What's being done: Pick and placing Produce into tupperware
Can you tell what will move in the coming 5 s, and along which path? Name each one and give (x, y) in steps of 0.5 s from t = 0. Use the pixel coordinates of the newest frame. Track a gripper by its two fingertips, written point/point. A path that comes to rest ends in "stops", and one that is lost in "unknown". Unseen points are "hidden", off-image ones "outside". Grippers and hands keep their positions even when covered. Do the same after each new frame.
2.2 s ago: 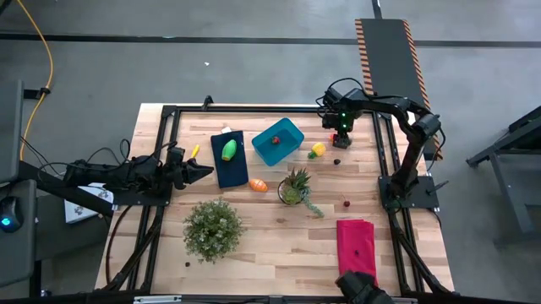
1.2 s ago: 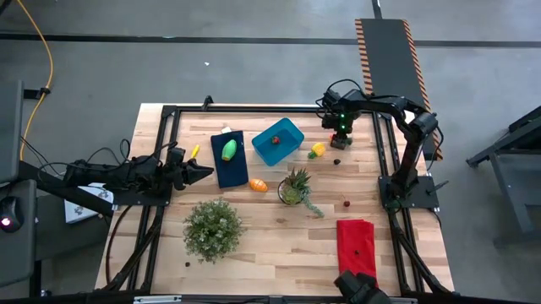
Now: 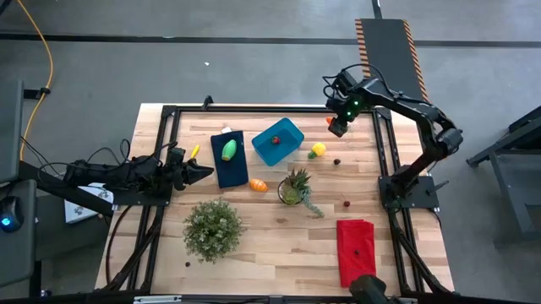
orange toy carrot: (336, 122) (340, 115) (346, 110) (355, 105) (365, 102) (374, 99) (377, 91) (381, 83) (374, 76) (363, 71) (352, 62)
robot's right gripper: (332, 128)/(336, 123) (336, 121)/(340, 116) (341, 116)/(345, 111) (349, 109)/(353, 104) (360, 108)/(364, 103) (368, 100)/(372, 96) (371, 93)/(375, 87) (375, 83)/(378, 77) (376, 75)/(377, 69) (361, 71)/(362, 64) (352, 59)/(352, 52)

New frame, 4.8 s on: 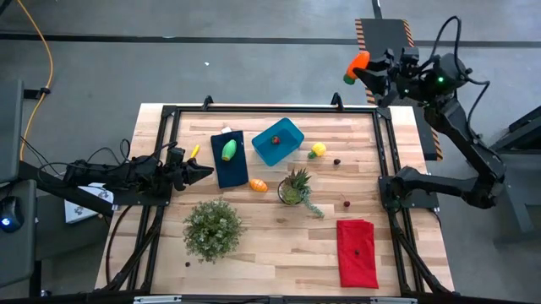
orange toy carrot: (357, 67) (346, 56) (325, 72) (311, 86) (296, 102) (281, 117) (277, 124) (276, 131) (276, 139) stops
robot's right gripper: (353, 68)/(353, 62) (341, 58)/(342, 51) (319, 76)/(323, 70) (305, 93)/(308, 86) (292, 109)/(294, 102) (280, 122)/(282, 115) (276, 130)/(278, 123) (275, 138)/(277, 132) (275, 144)/(277, 138) stops

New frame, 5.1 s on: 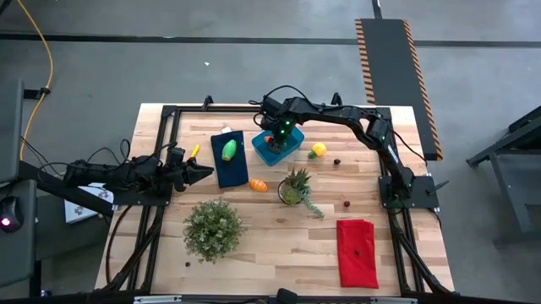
orange toy carrot: (273, 141) (265, 149) stops
robot's right gripper: (272, 147)/(276, 140) (272, 147)/(276, 140) (273, 142)/(276, 134) (281, 137)/(286, 130) (289, 134)/(296, 128) (291, 131)/(300, 128) (302, 134)/(312, 134) (309, 127)/(320, 129) (314, 124)/(327, 128) (318, 123)/(334, 126) (320, 120)/(335, 123)

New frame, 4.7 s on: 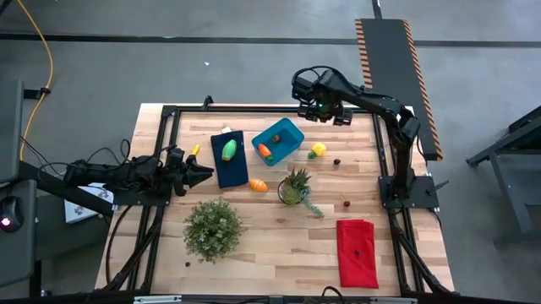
robot's right gripper: (318, 121)/(334, 124) (322, 119)/(337, 122) (336, 104)/(353, 109) (352, 123)/(367, 131) (327, 142)/(340, 150) (316, 144)/(329, 152) (314, 144)/(325, 153) stops

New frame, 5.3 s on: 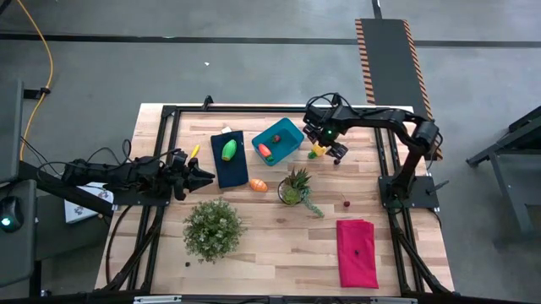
yellow toy lemon: (318, 149) (318, 149) (318, 149) (318, 149) (317, 149) (317, 149) (317, 149) (317, 149) (318, 146) (319, 140) (322, 132)
robot's right gripper: (314, 144)/(325, 153) (313, 144)/(323, 153) (312, 145)/(323, 154) (313, 145)/(323, 154) (313, 145)/(322, 153) (313, 145)/(322, 153) (314, 146)/(322, 153) (313, 146)/(321, 153) (314, 143)/(322, 150) (315, 136)/(324, 143) (318, 128)/(326, 134)

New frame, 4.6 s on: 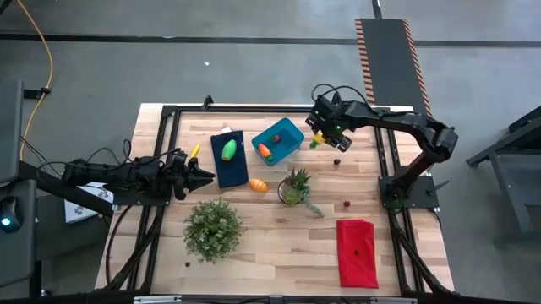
yellow toy lemon: (319, 139) (322, 130) (324, 118) (322, 99) (319, 97) (315, 99) (309, 100) (302, 100) (294, 100) (286, 99) (279, 103)
robot's right gripper: (316, 134)/(324, 141) (319, 125)/(327, 132) (321, 113)/(330, 119) (319, 94)/(326, 97) (317, 95)/(321, 94) (313, 102)/(314, 97) (313, 104)/(313, 97) (310, 100)/(310, 93) (290, 101)/(293, 95) (280, 102)/(286, 95) (276, 106)/(282, 99)

